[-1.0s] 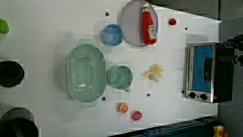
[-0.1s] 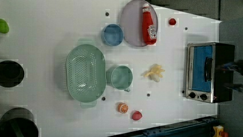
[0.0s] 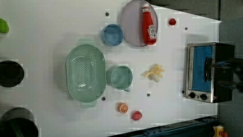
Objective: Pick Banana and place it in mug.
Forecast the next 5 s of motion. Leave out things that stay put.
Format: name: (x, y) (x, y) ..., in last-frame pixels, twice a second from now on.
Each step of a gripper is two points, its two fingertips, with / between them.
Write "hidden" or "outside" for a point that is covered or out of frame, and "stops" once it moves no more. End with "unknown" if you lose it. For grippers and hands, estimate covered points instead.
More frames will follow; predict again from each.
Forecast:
peeled toy banana: (155, 73) (155, 73) (155, 73) (155, 73) (160, 72) (186, 67) (211, 64) (176, 73) (151, 80) (135, 78) (125, 80)
black robot gripper: (210, 65)/(217, 83) (167, 70)/(177, 79) (154, 72)/(164, 80) (148, 72)/(157, 77) (153, 73)/(157, 75) (180, 69)/(183, 71) (204, 66)/(207, 68) (169, 77)/(172, 79) (144, 85)/(147, 87) (128, 81)/(132, 83) (122, 83)/(128, 86)

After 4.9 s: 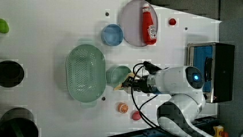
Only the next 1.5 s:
peeled toy banana: (128, 81) (119, 78) stops
black robot gripper: (121, 84)/(125, 86) (125, 78)/(139, 87) (173, 67)/(185, 82) (208, 59)/(218, 79)

